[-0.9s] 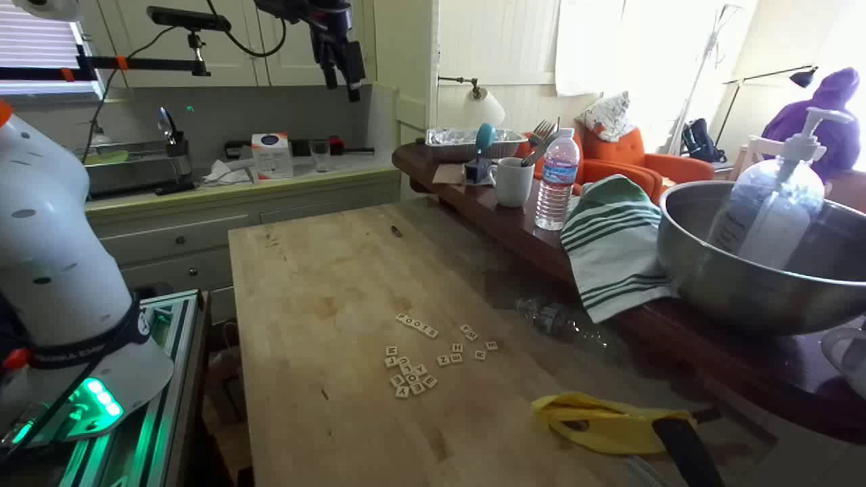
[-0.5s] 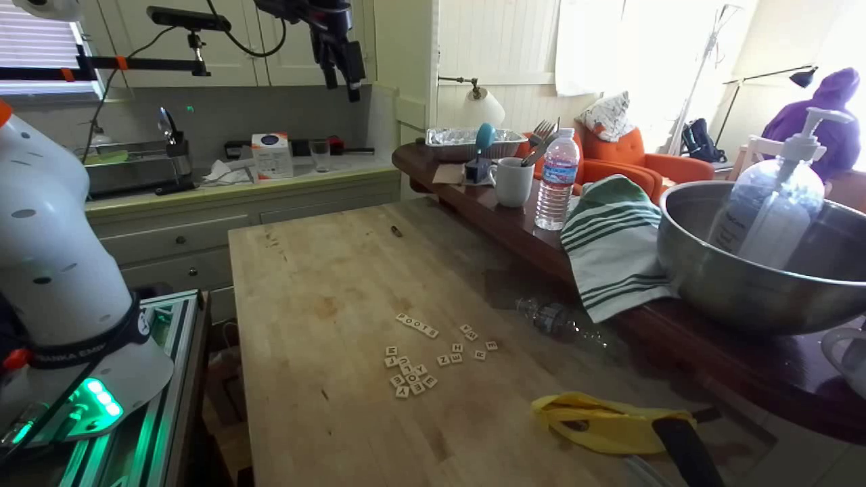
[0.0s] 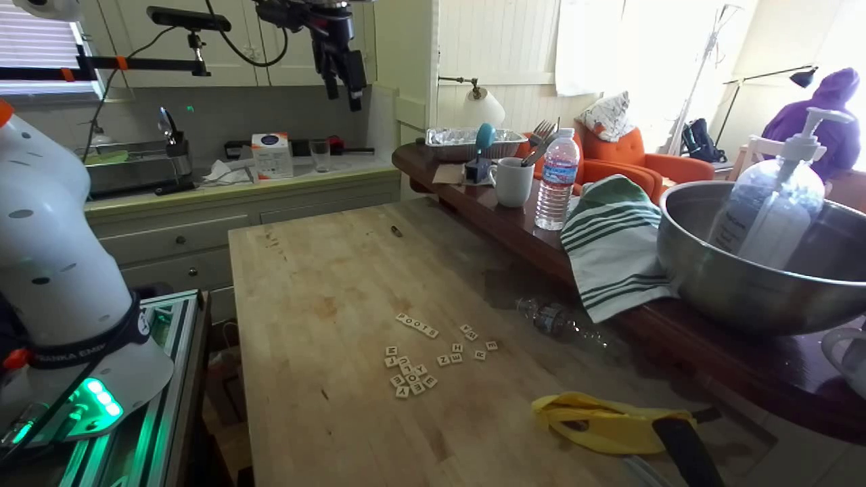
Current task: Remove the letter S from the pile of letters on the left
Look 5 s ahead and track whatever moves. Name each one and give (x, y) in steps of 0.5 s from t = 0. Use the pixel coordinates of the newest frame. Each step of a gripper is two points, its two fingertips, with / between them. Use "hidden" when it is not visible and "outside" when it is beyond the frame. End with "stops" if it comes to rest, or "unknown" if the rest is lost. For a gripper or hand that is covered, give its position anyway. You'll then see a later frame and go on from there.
gripper: (357, 110)/(336, 100) (377, 154)/(350, 144) (383, 203)/(353, 189) (384, 213)/(354, 197) (385, 233)/(354, 218) (396, 261)/(382, 254) (401, 281)/(401, 281) (409, 298)/(409, 298) (410, 299)/(409, 299) (419, 310)/(419, 310) (432, 323)/(432, 323)

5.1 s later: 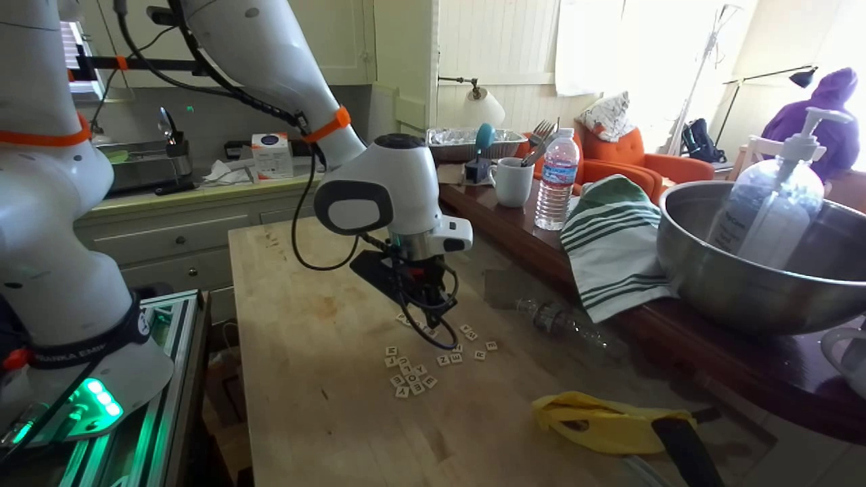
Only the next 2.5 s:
gripper: (434, 325)/(434, 325) (438, 329)/(438, 329) (442, 342)/(442, 342) (446, 358)/(446, 357) (450, 328)/(449, 328) (435, 327)/(415, 314)

